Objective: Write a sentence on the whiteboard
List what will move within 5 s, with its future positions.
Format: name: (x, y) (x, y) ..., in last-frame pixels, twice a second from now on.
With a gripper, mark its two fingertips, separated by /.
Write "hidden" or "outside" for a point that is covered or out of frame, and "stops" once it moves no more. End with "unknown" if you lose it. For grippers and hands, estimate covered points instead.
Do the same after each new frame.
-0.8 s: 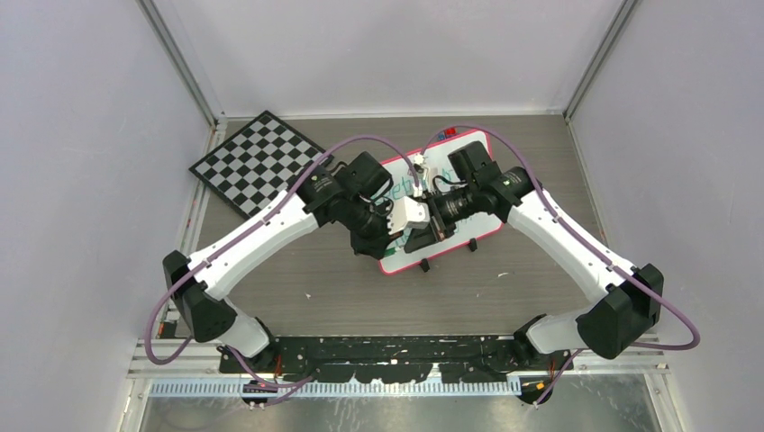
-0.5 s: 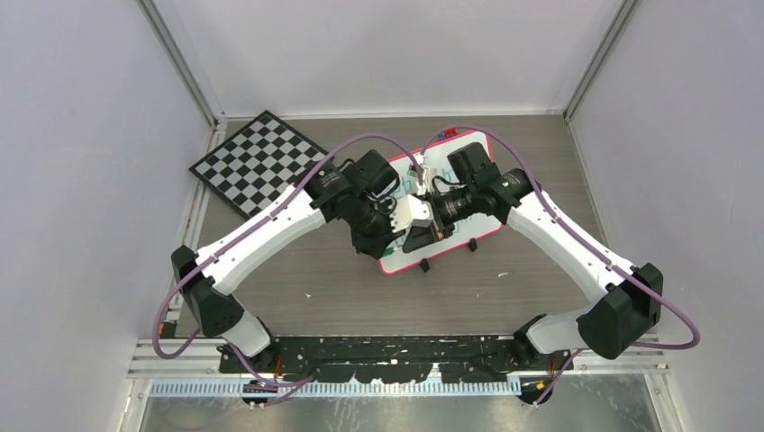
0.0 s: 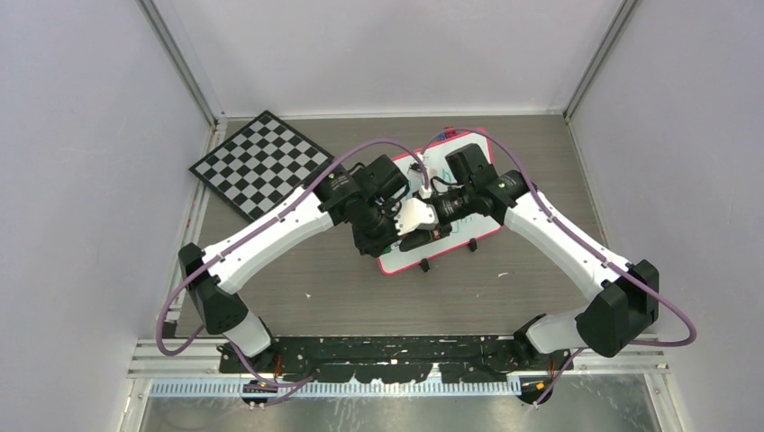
white marker with green cap: (411, 241) (410, 228) (405, 215) (402, 223) (396, 223) (375, 208) (285, 209) (274, 247) (272, 251) stops
robot's left gripper: (380, 252)/(380, 253) (376, 209)/(381, 230) (377, 218)/(382, 227) (391, 229)/(391, 231) (391, 230)/(392, 233) (368, 213)/(369, 215) (275, 221)/(277, 223) (263, 261)/(265, 263) (258, 257)/(266, 263) (252, 252)/(272, 269) (247, 178)/(275, 190)
robot's right gripper: (401, 249)/(402, 249) (412, 230)/(414, 230) (409, 218)/(409, 218) (402, 225)/(403, 225) (399, 227)/(400, 228) (415, 184)/(422, 191) (439, 187)/(448, 190) (443, 200)/(459, 201) (448, 207)/(466, 206) (456, 211)/(475, 209) (503, 180)/(527, 180)

